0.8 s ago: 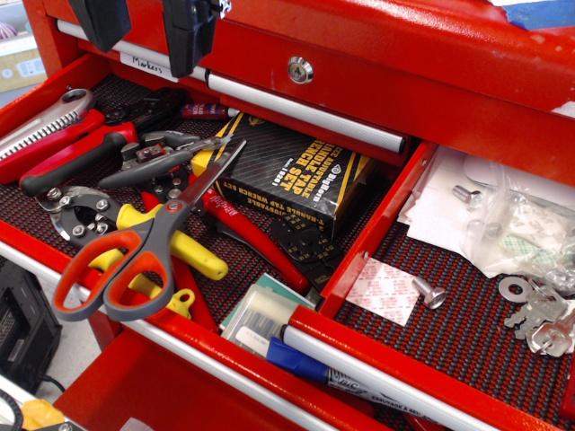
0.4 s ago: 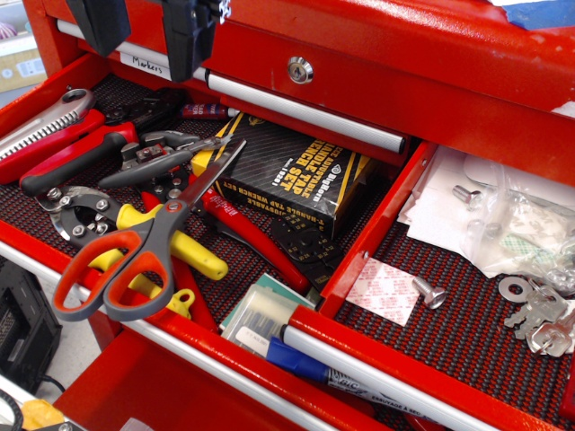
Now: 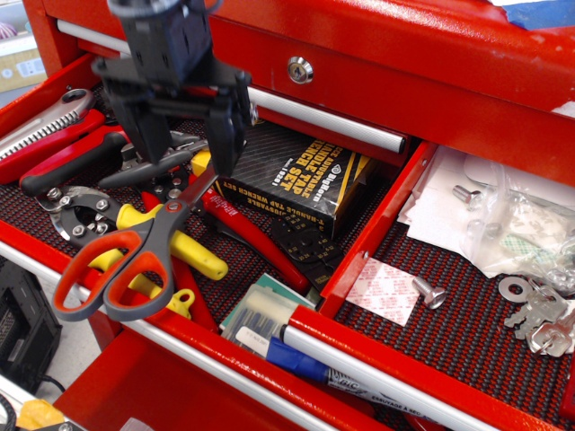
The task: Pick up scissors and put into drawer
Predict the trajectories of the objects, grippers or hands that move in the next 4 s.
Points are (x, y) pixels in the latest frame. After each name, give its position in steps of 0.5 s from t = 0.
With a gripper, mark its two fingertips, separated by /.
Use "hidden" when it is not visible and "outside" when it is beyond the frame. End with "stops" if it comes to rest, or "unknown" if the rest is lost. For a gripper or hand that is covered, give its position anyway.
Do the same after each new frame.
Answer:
gray and orange scissors: (151, 242) (151, 242) (151, 242) (154, 242) (175, 231) (201, 217) (240, 217) (302, 240) (364, 263)
black robot gripper: (155, 162)/(225, 175) (165, 201)/(228, 209) (165, 215)/(222, 225) (170, 218)/(217, 235) (204, 210)/(242, 230) (244, 201)/(274, 222) (288, 201)/(319, 225) (339, 213)/(383, 245) (389, 226)/(447, 265)

